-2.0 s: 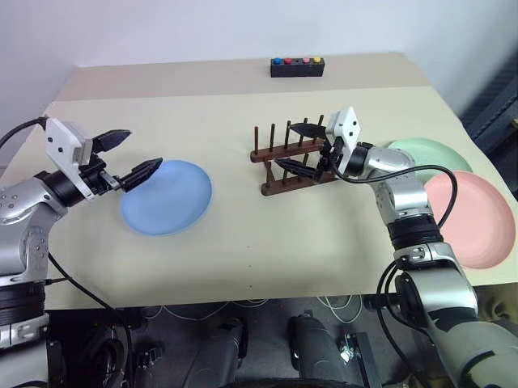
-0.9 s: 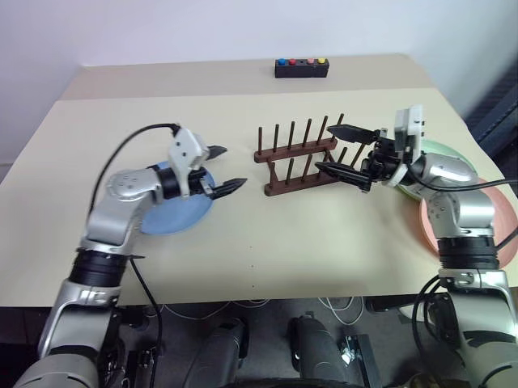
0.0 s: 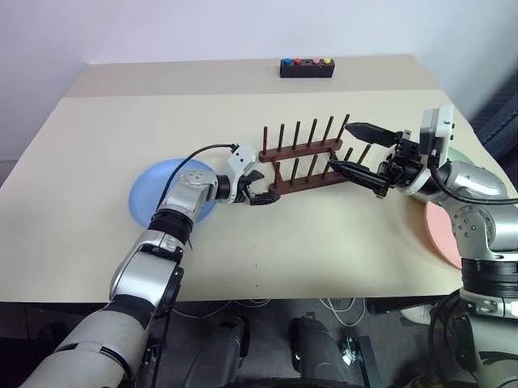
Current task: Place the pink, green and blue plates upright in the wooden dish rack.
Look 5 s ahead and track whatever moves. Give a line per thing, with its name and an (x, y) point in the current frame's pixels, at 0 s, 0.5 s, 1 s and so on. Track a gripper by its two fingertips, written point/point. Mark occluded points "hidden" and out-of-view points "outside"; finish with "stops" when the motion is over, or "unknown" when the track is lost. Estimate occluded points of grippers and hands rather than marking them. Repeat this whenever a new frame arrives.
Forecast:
wooden dish rack: (308, 159) (306, 154) (314, 171) (317, 177) (320, 183) (317, 178) (315, 172) (313, 163) (311, 157) (309, 152) (309, 152)
left gripper: (265, 176)/(281, 196) (277, 180)/(285, 189) (270, 191)/(277, 204) (269, 181)/(273, 190) (266, 165)/(267, 170) (280, 189)/(281, 192) (279, 197)/(281, 200) (276, 191)/(278, 194) (277, 186)/(279, 189) (282, 173)/(283, 177) (248, 161)/(261, 188)
right gripper: (344, 126)/(328, 162) (349, 130)/(332, 166) (372, 116)/(353, 152) (365, 130)/(353, 154) (358, 142)/(354, 153) (349, 178)/(347, 181) (345, 195)/(344, 198) (340, 190)/(339, 193) (336, 181)/(334, 184) (333, 167)/(333, 171) (408, 164)/(388, 189)

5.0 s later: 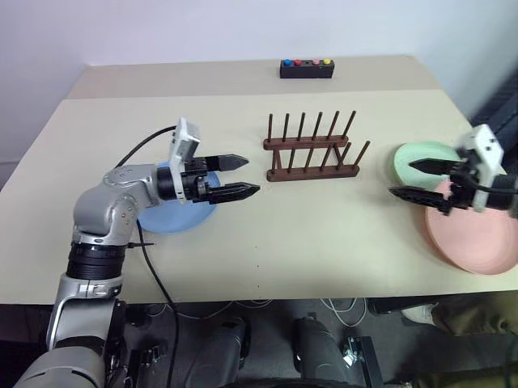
pink plate: (470, 220) (470, 220) (464, 211) (458, 202) (431, 107) (404, 59) (388, 73) (382, 80) (369, 98) (359, 115) (356, 118)
left gripper: (248, 161)/(261, 188) (257, 151)/(258, 189) (257, 153)/(258, 191) (257, 154)/(257, 194) (257, 152)/(259, 191) (249, 151)/(253, 190) (230, 156)/(238, 194) (227, 157)/(236, 196) stops
right gripper: (408, 164)/(388, 189) (440, 217)/(418, 241) (436, 220)/(422, 235) (432, 224)/(426, 230) (427, 108)/(424, 112) (437, 30)/(434, 33) (426, 39)/(423, 42) (415, 48)/(413, 50) (400, 66)/(397, 69) (389, 79)/(387, 85) (403, 78)/(399, 97)

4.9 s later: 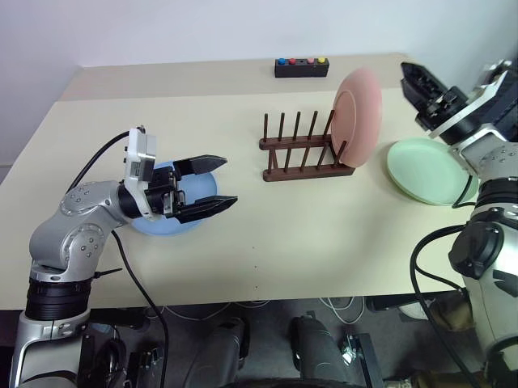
green plate: (433, 172) (433, 172) (431, 169) (416, 155) (406, 29) (348, 44) (332, 65) (327, 83) (321, 100) (318, 109) (319, 117)
left gripper: (227, 160)/(238, 198) (231, 159)/(240, 197) (234, 165)/(243, 205) (236, 168)/(246, 211) (234, 161)/(245, 203) (220, 152)/(233, 193) (216, 150)/(230, 191) stops
right gripper: (402, 62)/(402, 80) (407, 143)/(386, 166) (406, 163)/(395, 175) (394, 164)/(391, 167) (424, 30)/(422, 30) (376, 20)/(374, 22) (353, 41)/(350, 43) (340, 65)/(337, 67) (328, 87)/(326, 89) (328, 93)/(318, 98) (333, 92)/(314, 110)

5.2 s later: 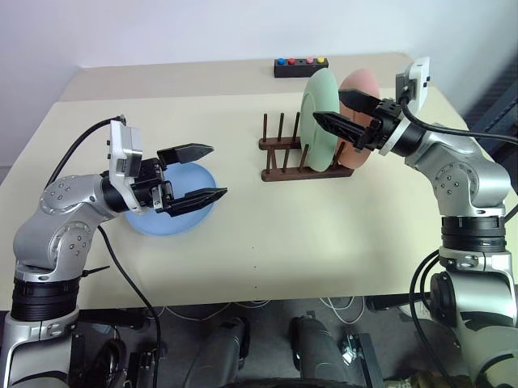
blue plate: (170, 197) (170, 197) (170, 197) (170, 197) (170, 197) (170, 197) (174, 196) (178, 195) (163, 121) (168, 67) (185, 50)
left gripper: (214, 149)/(227, 189) (208, 145)/(224, 182) (165, 151)/(188, 177) (95, 174)/(124, 180) (120, 192)/(135, 188) (121, 200)/(139, 191) (131, 198)/(142, 193) (141, 196)/(145, 195) (130, 146)/(133, 144) (143, 115)/(144, 112) (159, 104)/(159, 101)
right gripper: (335, 92)/(312, 114) (351, 59)/(335, 84) (346, 68)/(341, 98) (311, 139)/(319, 177) (305, 143)/(308, 184) (296, 145)/(299, 183) (299, 144)/(299, 182) (301, 143)/(300, 180) (264, 124)/(262, 180) (232, 98)/(236, 151) (228, 98)/(233, 131)

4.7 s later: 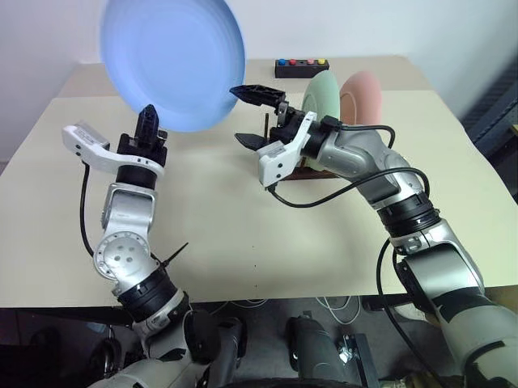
blue plate: (172, 53) (193, 48) (213, 44) (235, 38) (258, 31) (274, 37) (274, 76) (280, 86) (279, 80) (278, 88) (275, 111)
left gripper: (151, 108)/(151, 104) (164, 102)/(164, 99) (177, 96)/(178, 93) (177, 108)/(186, 112) (172, 123)/(191, 138) (169, 138)/(195, 164) (160, 142)/(185, 176) (159, 141)/(185, 175) stops
right gripper: (229, 90)/(235, 135) (227, 103)/(232, 129) (224, 116)/(229, 123) (244, 81)/(246, 84) (268, 36)/(267, 37) (282, 0)/(280, 2) (277, 55)/(274, 57) (284, 65)/(282, 67) (285, 54)/(282, 56) (283, 59)/(281, 61) (278, 74)/(274, 76)

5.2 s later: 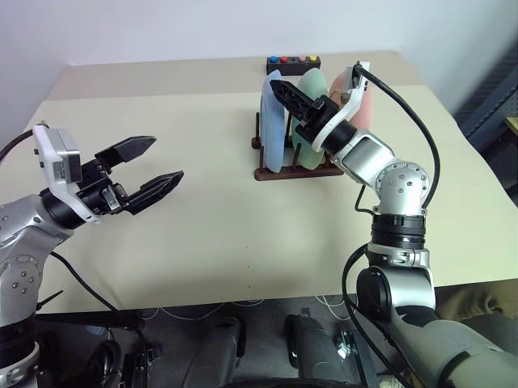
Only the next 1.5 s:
left gripper: (157, 138)/(184, 171) (156, 137)/(184, 170) (161, 144)/(185, 180) (159, 179)/(180, 216)
right gripper: (275, 80)/(270, 82) (278, 77)/(258, 76) (315, 51)/(300, 84) (333, 142)/(331, 186)

